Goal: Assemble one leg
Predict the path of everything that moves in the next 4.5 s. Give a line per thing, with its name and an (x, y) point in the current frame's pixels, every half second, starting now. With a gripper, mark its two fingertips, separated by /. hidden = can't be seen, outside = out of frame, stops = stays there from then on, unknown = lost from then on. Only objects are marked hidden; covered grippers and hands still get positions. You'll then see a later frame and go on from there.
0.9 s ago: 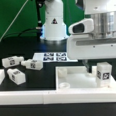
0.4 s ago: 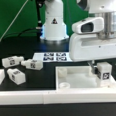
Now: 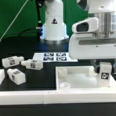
gripper: (100, 73)/(111, 73) (100, 72)/(108, 75) (101, 72)/(107, 75) (95, 72)/outside (93, 74)/(115, 72) (99, 73)/(112, 72) (99, 72)/(110, 73) (101, 71)/(107, 74) (103, 71)/(105, 75) (105, 71)/(104, 75)

